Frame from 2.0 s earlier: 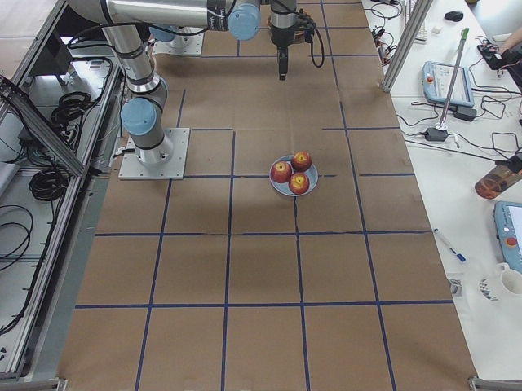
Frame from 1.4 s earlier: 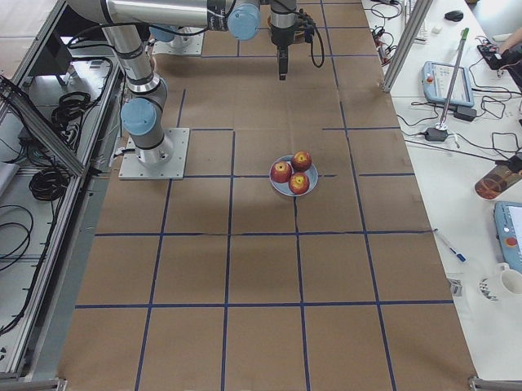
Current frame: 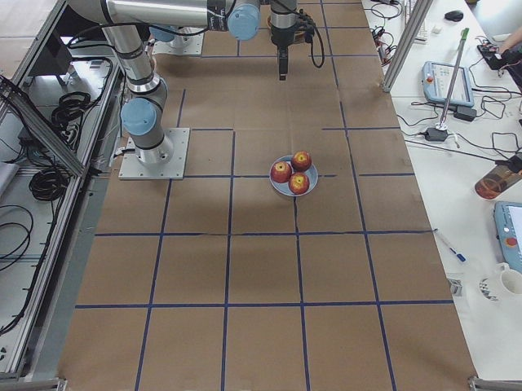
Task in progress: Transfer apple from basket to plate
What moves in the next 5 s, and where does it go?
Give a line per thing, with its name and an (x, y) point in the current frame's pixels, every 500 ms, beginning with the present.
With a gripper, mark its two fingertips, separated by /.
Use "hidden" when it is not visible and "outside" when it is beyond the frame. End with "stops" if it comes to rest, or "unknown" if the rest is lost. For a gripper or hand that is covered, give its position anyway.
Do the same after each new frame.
robot's left gripper: outside outside outside/(283, 6) (290, 11)/(283, 19) (291, 23)/(285, 31) (290, 27)/(286, 32) (296, 25)/(293, 30) (293, 50)/(291, 56) (292, 73)/(290, 80) (291, 82)/(289, 89) (291, 81)/(288, 91)

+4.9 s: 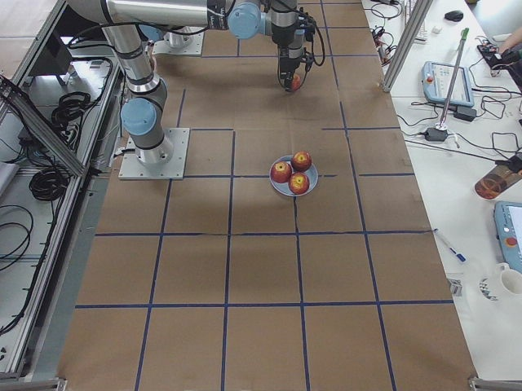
red-yellow apple: (293, 82) (293, 82) (293, 82) (293, 82) (293, 82) (293, 82) (293, 82) (293, 82) (294, 83) (294, 101) (294, 119)
robot's left gripper: (291, 82)/(288, 90) (296, 65)/(292, 78) (289, 2)/(284, 13) outside outside stops
robot's right gripper: (283, 62)/(283, 79) (282, 63)/(282, 79) (283, 63)/(284, 79) (285, 58)/(284, 73) (288, 52)/(287, 66) (293, 61)/(291, 74) (295, 75)/(293, 88) (294, 82)/(293, 94) (296, 82)/(295, 89) (300, 82)/(299, 89) (298, 112)/(298, 121)

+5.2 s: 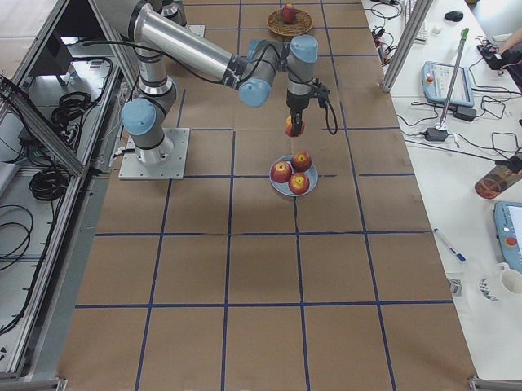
red-yellow apple: (294, 126) (296, 145) (296, 154) (297, 158) stops
robot's right gripper: (294, 126)/(294, 136) (293, 149)/(295, 160) (295, 158)/(296, 169) (295, 161)/(296, 171) (297, 157)/(298, 173) (304, 142)/(307, 161) (295, 101)/(297, 119) (281, 68)/(284, 84) (280, 62)/(283, 78) stops

